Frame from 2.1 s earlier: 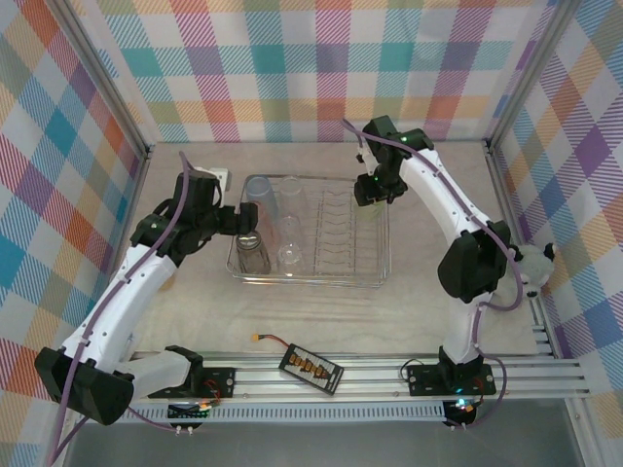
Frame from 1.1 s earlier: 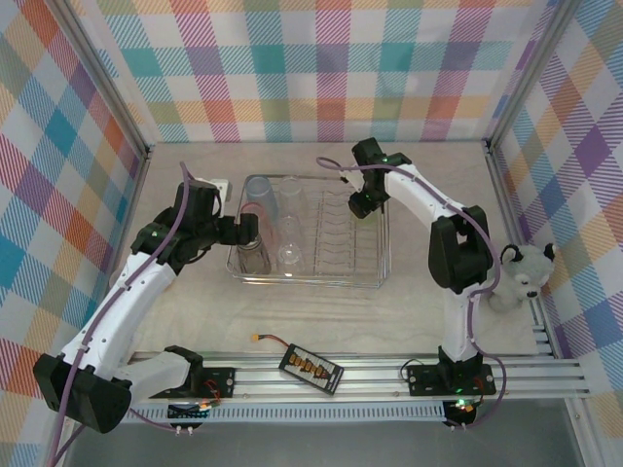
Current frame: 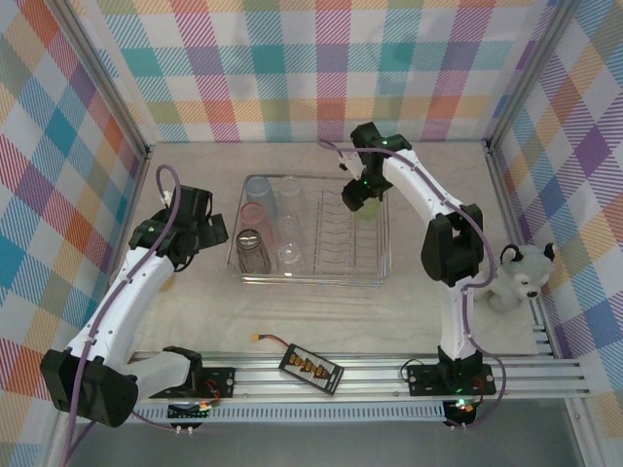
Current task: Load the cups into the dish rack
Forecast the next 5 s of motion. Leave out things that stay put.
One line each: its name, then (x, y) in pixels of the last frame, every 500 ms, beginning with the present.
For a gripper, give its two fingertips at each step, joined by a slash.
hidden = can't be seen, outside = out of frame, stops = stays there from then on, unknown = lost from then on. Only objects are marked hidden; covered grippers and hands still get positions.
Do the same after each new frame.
amber translucent cup: (163, 276) (163, 276) (163, 276) (163, 276) (164, 276) (172, 251) (225, 200) (269, 178) (289, 178) (293, 177) (299, 182)
robot's left gripper: (174, 239)/(213, 228) (157, 256)/(193, 241) (151, 270)/(182, 256) (156, 274)/(178, 262) (166, 271)/(177, 264) (177, 252)/(178, 252) (210, 182)/(210, 182) (286, 165)/(286, 165) (294, 166)/(294, 166) (294, 166)/(294, 166) (296, 172)/(296, 172)
robot's right gripper: (354, 205)/(374, 190) (361, 195)/(384, 181) (365, 194)/(391, 185) (358, 201)/(381, 197) (357, 204)/(375, 203) (395, 205)/(417, 205) (377, 195)/(399, 203) (326, 169)/(339, 180) (301, 170)/(312, 181) (298, 167)/(308, 178) (304, 166)/(316, 175)

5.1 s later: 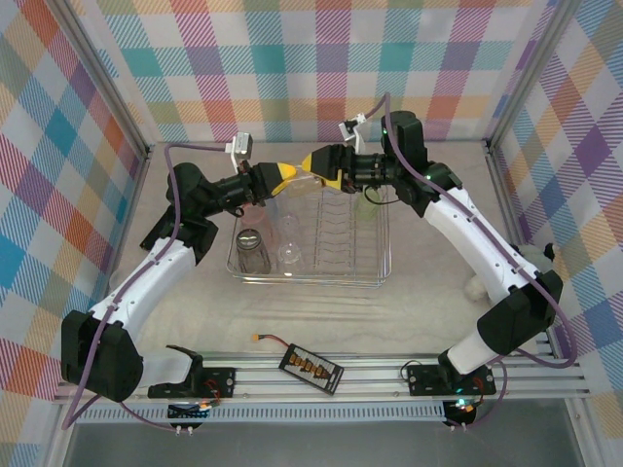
amber translucent cup: (301, 183) (324, 192) (344, 204) (362, 219) (368, 227) stops
robot's left gripper: (296, 172)/(296, 172) (286, 195)/(297, 177) (240, 211)/(268, 197) (192, 243)/(225, 225) (189, 252)/(221, 232) (187, 255)/(219, 235) (176, 264)/(208, 241) (141, 274)/(174, 251) (129, 283)/(156, 260) (132, 279)/(151, 263) (143, 273)/(148, 268)
robot's right gripper: (304, 167)/(316, 175) (317, 178)/(330, 184) (347, 194)/(365, 194) (359, 212)/(377, 207) (361, 216)/(378, 208) (357, 222)/(376, 211) (354, 222)/(376, 208) (354, 200)/(380, 190) (357, 207)/(380, 200) (356, 214)/(378, 209) (359, 213)/(380, 207)

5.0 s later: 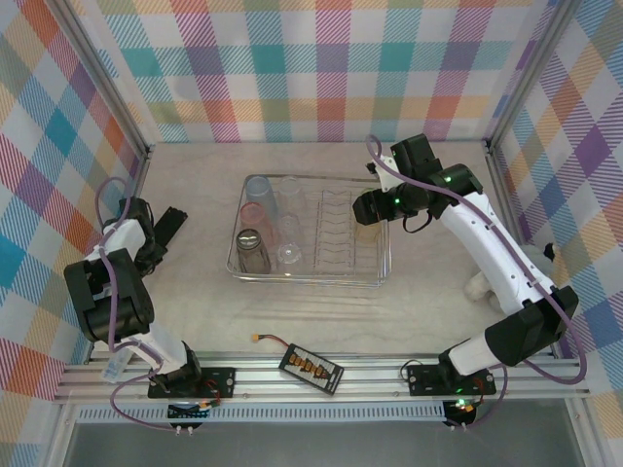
frosted clear cup: hidden (161, 233) (263, 197) (315, 189) (319, 185) (338, 199) (366, 226) (372, 249) (368, 254) stops
robot's left gripper: (142, 273)/(148, 268) (164, 227)/(165, 225) (275, 188)/(275, 187) (322, 180)/(322, 179) (321, 176)/(321, 175) (320, 185)/(320, 179) (243, 214)/(275, 211) (216, 226)/(253, 223) (214, 227)/(251, 224) (212, 231)/(250, 228) (209, 232)/(247, 230)
robot's right gripper: (359, 213)/(380, 207) (364, 217)/(390, 212) (359, 202)/(384, 208) (337, 168)/(348, 179) (324, 178)/(332, 189) (329, 182)/(339, 189) (370, 229)/(387, 227) (368, 250)/(385, 243) (364, 248)/(378, 238) (358, 251)/(377, 235) (358, 248)/(378, 231)

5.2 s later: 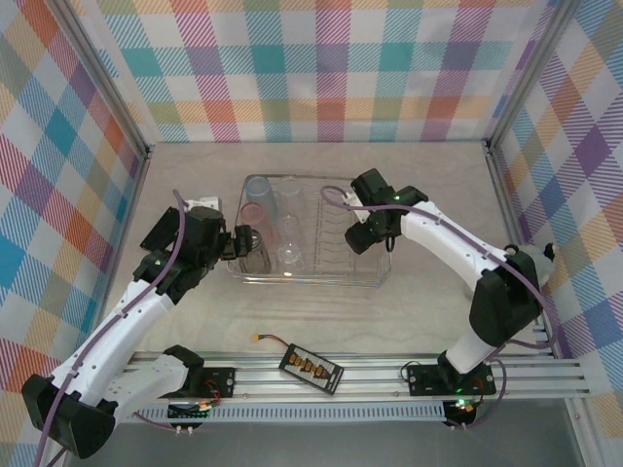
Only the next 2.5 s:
robot's left gripper: (202, 234)/(241, 231) (161, 229)/(202, 218) (156, 244)/(189, 229) (171, 244)/(202, 231) (196, 235)/(227, 230) (200, 233)/(232, 231)
robot's right gripper: (358, 242)/(380, 226) (415, 215)/(454, 214) (432, 239)/(465, 246) (417, 224)/(449, 224) (409, 227)/(439, 225) (409, 225)/(439, 223)

